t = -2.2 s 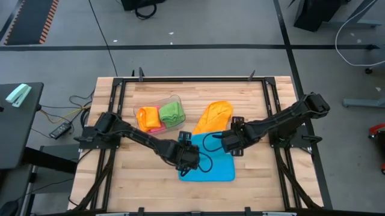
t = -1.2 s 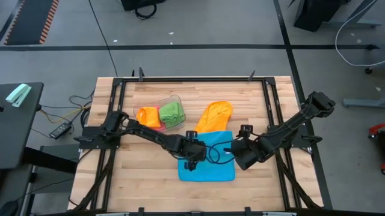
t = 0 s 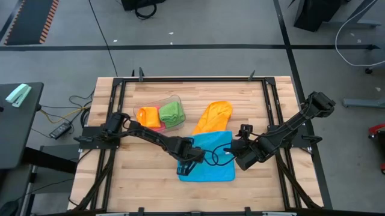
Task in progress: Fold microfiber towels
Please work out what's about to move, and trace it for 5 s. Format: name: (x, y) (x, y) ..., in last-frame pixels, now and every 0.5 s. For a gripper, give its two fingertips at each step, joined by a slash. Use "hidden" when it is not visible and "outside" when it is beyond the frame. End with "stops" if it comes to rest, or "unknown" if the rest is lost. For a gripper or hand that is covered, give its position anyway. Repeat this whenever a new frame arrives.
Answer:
robot's left gripper: (190, 159)/(189, 161) (189, 157)/(189, 158) (184, 152)/(184, 153) (184, 153)/(184, 154) (184, 153)/(184, 154) (184, 153)/(184, 154) (184, 153)/(184, 154) (185, 154)/(185, 155) (186, 161)/(186, 161) (184, 169)/(184, 170) (185, 175)/(185, 176)
robot's right gripper: (235, 148)/(236, 136) (233, 151)/(233, 139) (228, 157)/(228, 145) (226, 160)/(226, 150) (226, 158)/(226, 150) (229, 157)/(229, 149) (229, 154)/(229, 152) (228, 155)/(228, 153) (230, 157)/(230, 155) (232, 165)/(231, 163) (233, 174)/(232, 173)

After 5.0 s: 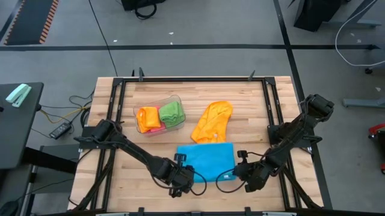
robot's left gripper: (185, 175)/(185, 176) (185, 177)/(185, 179) (185, 173)/(184, 181) (184, 177)/(181, 184) (183, 174)/(181, 181) (182, 179)/(181, 180) (183, 181)/(183, 181) (190, 182)/(190, 182) (193, 179)/(193, 179) (196, 177)/(196, 178) (198, 179)/(198, 179)
robot's right gripper: (233, 174)/(232, 173) (234, 178)/(234, 176) (240, 184)/(239, 176) (233, 177)/(232, 170) (231, 177)/(231, 170) (219, 171)/(219, 164) (210, 172)/(210, 166) (211, 179)/(211, 172) (212, 172)/(212, 166) (214, 170)/(215, 164) (225, 163)/(226, 157)

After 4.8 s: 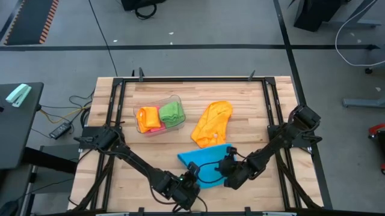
blue microfiber towel: (208, 167) (209, 167) (211, 167) (213, 167) (215, 167) stops
robot's left gripper: (198, 178)/(198, 178) (199, 179)/(199, 180) (204, 177)/(204, 178) (211, 174)/(210, 175) (215, 176)/(215, 177) (220, 178)/(219, 179) (222, 180)/(222, 181) (220, 180)/(220, 180) (221, 177)/(218, 181) (209, 178)/(206, 183) (196, 172)/(192, 175)
robot's right gripper: (219, 168)/(219, 162) (234, 159)/(234, 153) (237, 157)/(238, 153) (235, 156)/(235, 153) stops

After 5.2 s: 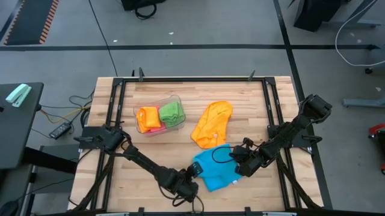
robot's left gripper: (197, 169)/(193, 173) (196, 169)/(194, 171) (195, 174)/(195, 174) (203, 166)/(202, 167) (206, 156)/(205, 157) (208, 154)/(206, 157) (208, 151)/(206, 157) (210, 165)/(208, 171) (210, 156)/(209, 160) (213, 157)/(212, 161) (211, 168)/(210, 170)

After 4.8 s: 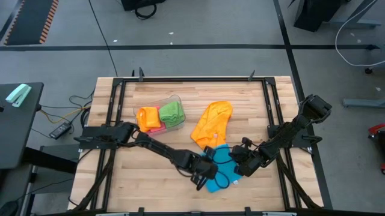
blue microfiber towel: (218, 169) (217, 169) (213, 170) (205, 172) (203, 173) (203, 173) (203, 173) (202, 174) (197, 179) (194, 183) (195, 184)
robot's left gripper: (212, 164)/(211, 167) (204, 167)/(203, 169) (194, 170)/(193, 172) (188, 175)/(188, 177) (187, 177)/(185, 179) (187, 178)/(183, 182) (192, 176)/(186, 182) (187, 179)/(186, 180) (182, 190)/(182, 190) (182, 190)/(182, 190) (190, 186)/(189, 186)
robot's right gripper: (231, 156)/(232, 154) (231, 156)/(232, 154) (233, 155)/(233, 153) (231, 157)/(231, 155) (228, 158)/(228, 156) (225, 156)/(226, 154) (225, 155)/(225, 153) (224, 156)/(224, 154) (220, 159)/(220, 157) (213, 169)/(213, 167) (210, 172)/(211, 170)

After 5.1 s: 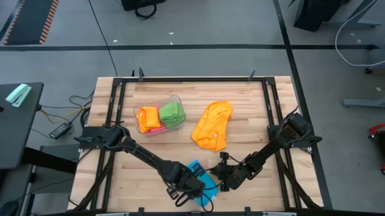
blue microfiber towel: (195, 184) (196, 184) (198, 183) (200, 182) (201, 182) (202, 181) (202, 179) (203, 179) (205, 182) (205, 174) (205, 173)
robot's left gripper: (192, 184)/(192, 184) (199, 179)/(199, 179) (205, 177)/(205, 178) (207, 172)/(207, 172) (210, 171)/(207, 175) (204, 175)/(200, 180) (197, 165)/(195, 168) (198, 168)/(198, 169) (202, 174)/(201, 174) (200, 163)/(199, 164) (203, 160)/(201, 166)
robot's right gripper: (211, 172)/(211, 170) (211, 172)/(211, 170) (211, 172)/(211, 170) (211, 171)/(211, 170) (211, 172)/(211, 170) (214, 169)/(214, 167) (216, 182)/(215, 180) (220, 181)/(220, 179) (223, 169)/(223, 167) (220, 164)/(220, 162) (222, 163)/(222, 161)

